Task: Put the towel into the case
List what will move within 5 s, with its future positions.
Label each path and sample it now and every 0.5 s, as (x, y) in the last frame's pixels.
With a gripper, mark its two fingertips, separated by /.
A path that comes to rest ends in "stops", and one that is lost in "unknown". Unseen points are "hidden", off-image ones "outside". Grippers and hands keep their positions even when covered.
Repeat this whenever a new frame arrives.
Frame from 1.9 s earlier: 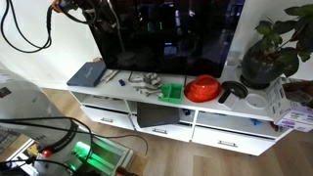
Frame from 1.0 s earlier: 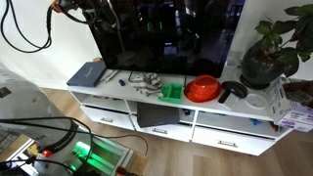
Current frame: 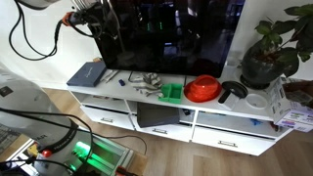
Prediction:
gripper: (118, 44)/(107, 44) (122, 61)/(112, 60) (133, 76)/(123, 72) (141, 82)/(132, 78) (142, 81)/(132, 77) (143, 81)/(134, 78) (147, 84)/(139, 80) (147, 85)/(140, 80) (148, 85)/(141, 80) (146, 83)/(142, 81) (142, 81)/(141, 81)

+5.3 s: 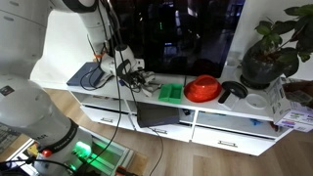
grey and white striped towel: (146, 83) (146, 82) (152, 81) (160, 84) (167, 87) (174, 90) (176, 92) stops
gripper: (140, 82)/(140, 82) (138, 80)/(138, 80) (147, 79)/(147, 79) (157, 79)/(157, 79) (167, 79)/(167, 79) (172, 85)/(172, 85) (174, 88)/(174, 88) (175, 89)/(175, 89) (175, 90)/(175, 90) (175, 90)/(175, 90) (175, 93)/(174, 87)

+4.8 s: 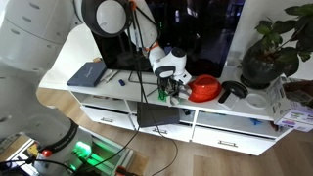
gripper: (175, 92)/(174, 88) (175, 93)/(174, 87) (174, 91)/(173, 84) (173, 90)/(172, 83) (173, 86)/(172, 83) (170, 84)/(170, 84) (171, 89)/(171, 89) (173, 90)/(173, 90) (174, 93)/(174, 93) stops

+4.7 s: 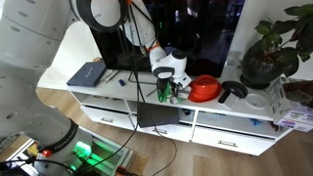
gripper: (174, 93)/(174, 93) (174, 93)/(174, 93) (175, 89)/(175, 89) (180, 89)/(180, 89) (186, 95)/(186, 95) (188, 98)/(188, 98) (191, 97)/(191, 97) (190, 90)/(190, 90) (187, 89)/(187, 88) (185, 86)/(185, 86) (177, 83)/(177, 83)

